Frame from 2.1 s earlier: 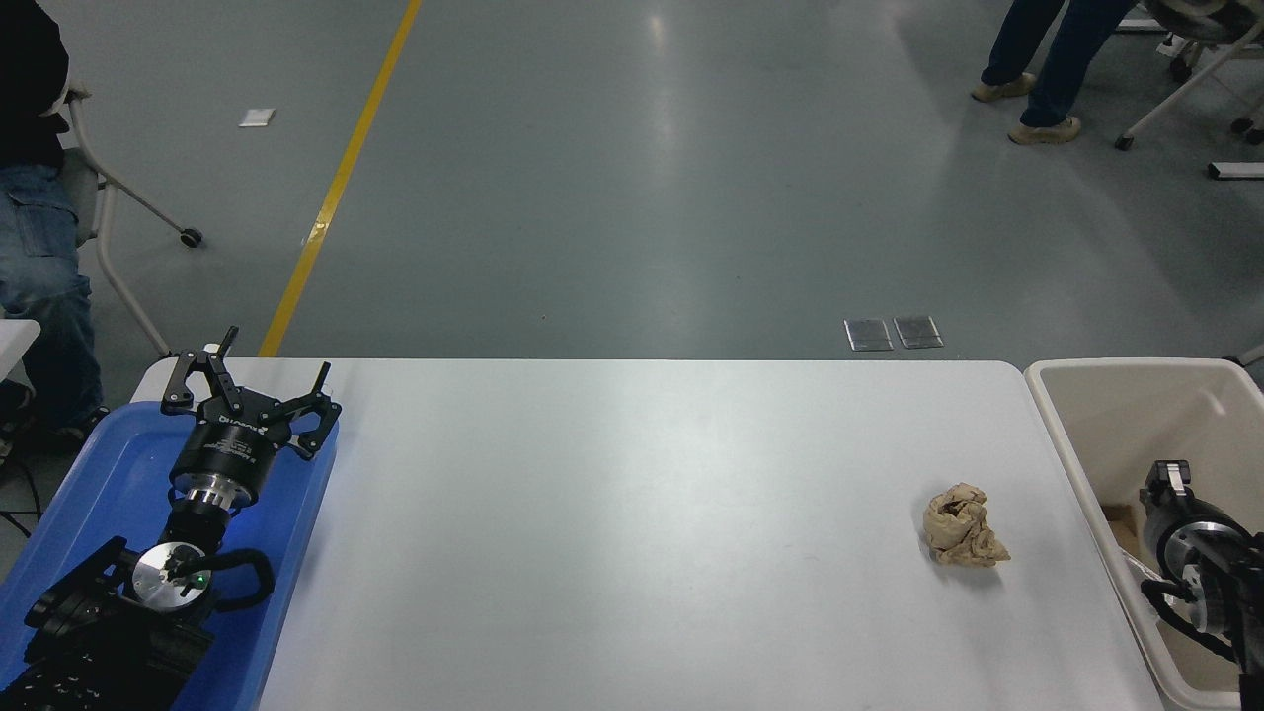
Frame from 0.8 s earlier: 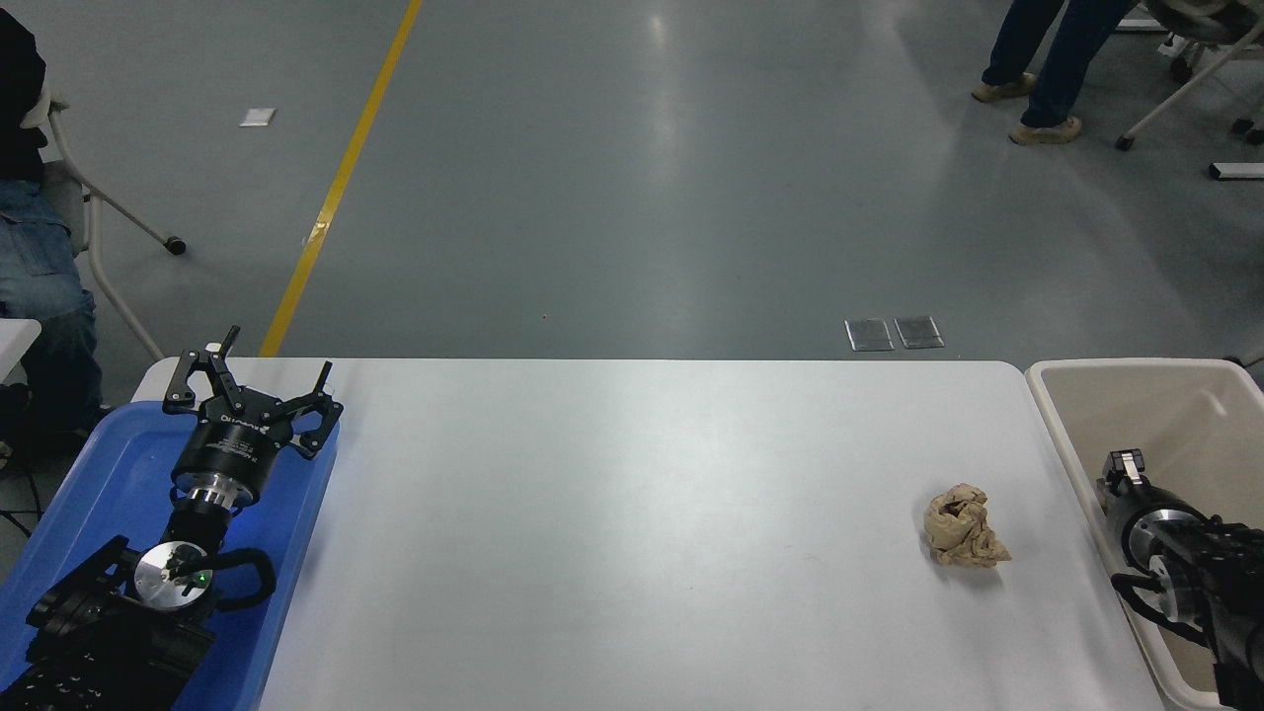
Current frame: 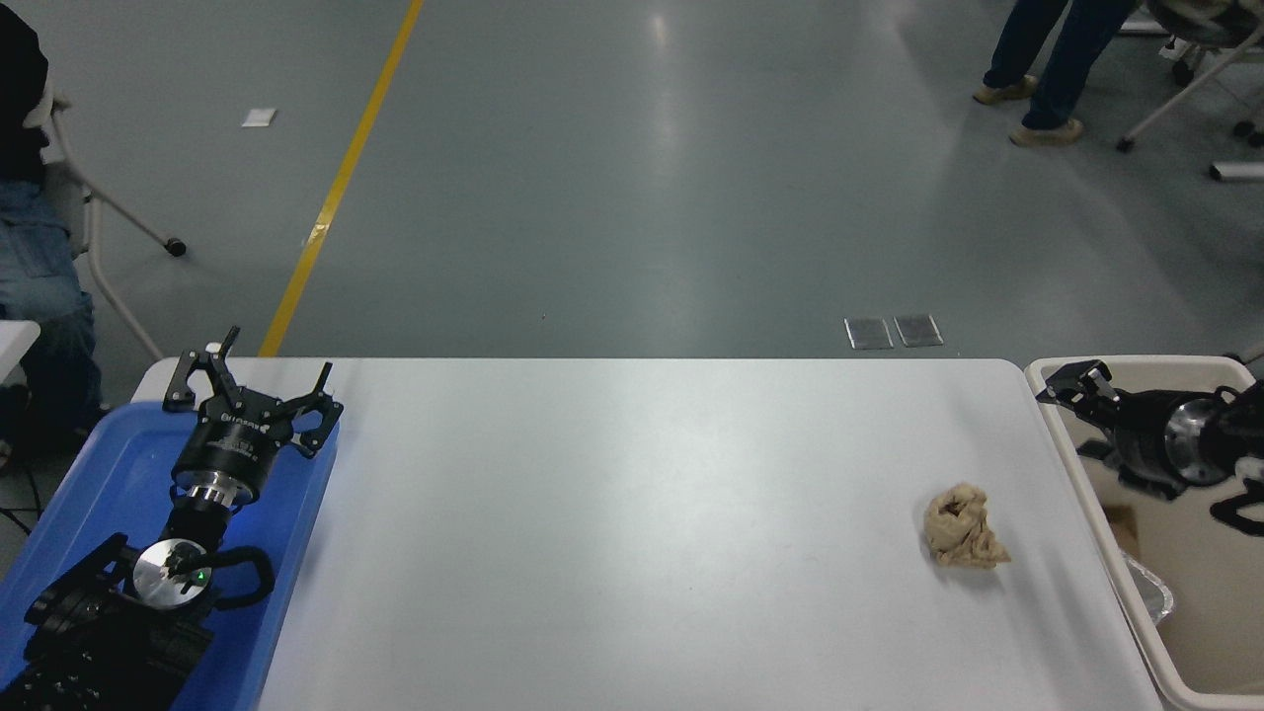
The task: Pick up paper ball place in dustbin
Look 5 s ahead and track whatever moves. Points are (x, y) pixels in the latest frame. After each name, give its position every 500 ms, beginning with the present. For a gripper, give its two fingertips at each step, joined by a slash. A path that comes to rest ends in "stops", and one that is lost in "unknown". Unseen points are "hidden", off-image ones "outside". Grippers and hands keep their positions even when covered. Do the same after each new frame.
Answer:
crumpled brown paper ball: (962, 527) (962, 527) (962, 527) (962, 527) (962, 527) (962, 527) (962, 527) (950, 531) (927, 528) (943, 502) (948, 462)
robot's right gripper: (1053, 392)/(1099, 459) (1013, 387)/(1090, 443) (920, 368)/(1018, 408) (845, 381)/(954, 414) (884, 408)/(988, 446) (972, 454)/(1055, 503) (950, 490)/(1017, 541) (934, 499)/(988, 537) (935, 523)/(935, 523) (950, 497)/(950, 497) (969, 456)/(969, 456)

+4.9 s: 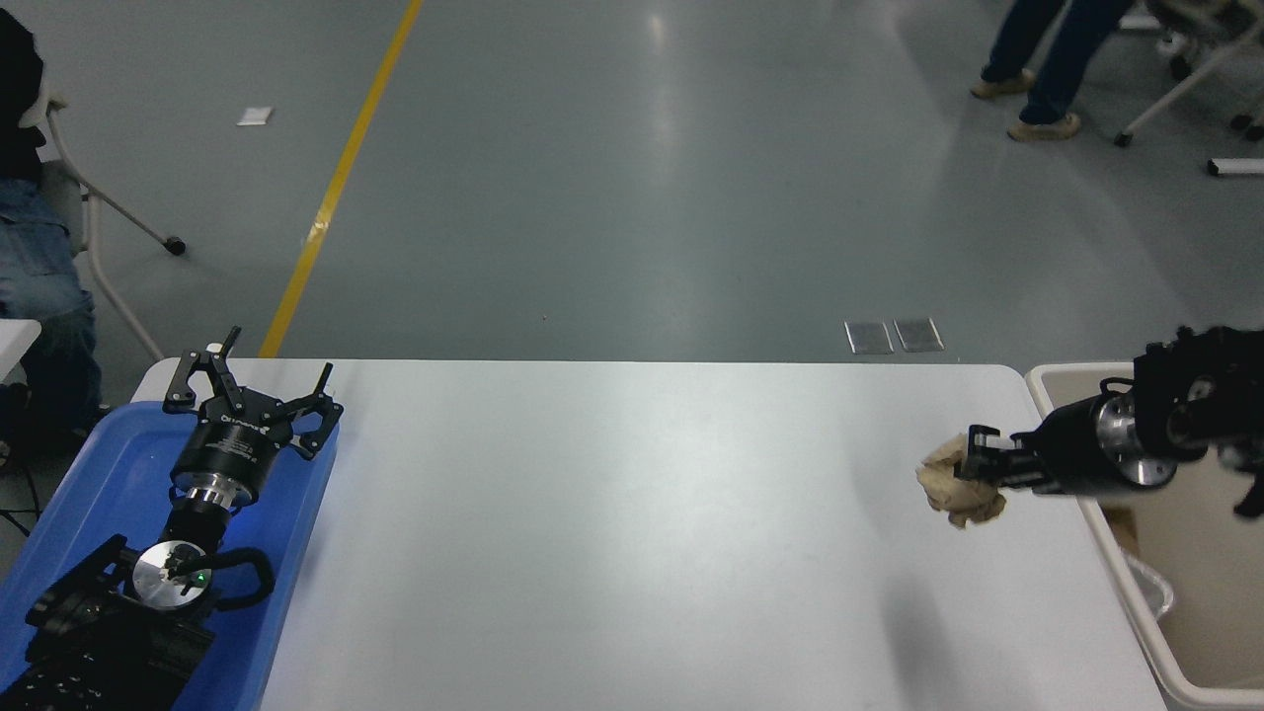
crumpled brown paper ball: (960, 480) (899, 390) (866, 349) (961, 346) (1081, 362) (1159, 444) (1174, 531) (1193, 573) hidden hidden hidden
robot's right gripper: (968, 472)/(968, 472) (907, 389)/(907, 389) (864, 339)/(864, 339) (958, 340)/(958, 340) (1080, 348)/(1080, 348) (1176, 427)/(1176, 427) (1198, 540)/(1198, 540) (1199, 542)/(1259, 617) (1176, 494)/(1231, 564) (1062, 400)/(1112, 463) (917, 405)/(994, 446)

